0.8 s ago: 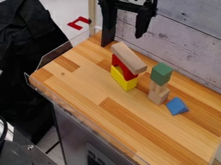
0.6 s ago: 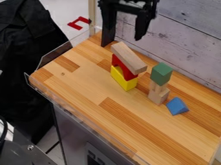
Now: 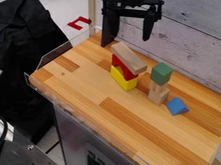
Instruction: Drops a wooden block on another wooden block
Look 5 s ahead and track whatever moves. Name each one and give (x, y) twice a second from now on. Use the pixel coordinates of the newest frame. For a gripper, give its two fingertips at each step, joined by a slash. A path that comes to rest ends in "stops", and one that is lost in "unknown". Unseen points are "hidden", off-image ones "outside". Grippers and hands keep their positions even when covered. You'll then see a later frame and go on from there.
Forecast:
long plain wooden block: (129, 58) (129, 58) (129, 58) (129, 58) (129, 58) (130, 53) (134, 38) (142, 39) (150, 39) (158, 39) (163, 46)
black robot gripper: (114, 37)/(145, 40) (113, 43)/(140, 42) (119, 50)/(143, 45) (121, 60)/(143, 52) (121, 66)/(140, 59) (124, 62)/(138, 55) (127, 47)/(143, 39) (136, 49)/(151, 39) (144, 50)/(160, 39) (154, 51)/(169, 41) (159, 58)/(174, 48)

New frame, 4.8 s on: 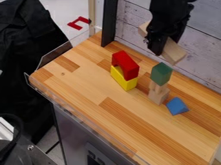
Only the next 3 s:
long plain wooden block: (163, 43) (165, 50) (167, 57) (166, 61) (164, 64) (161, 66) (160, 68)
black robot gripper: (158, 55)/(173, 45) (160, 62)/(175, 52) (162, 69)/(177, 59) (162, 73)/(178, 62) (160, 74)/(177, 63) (158, 75)/(177, 63) (157, 76)/(176, 64)

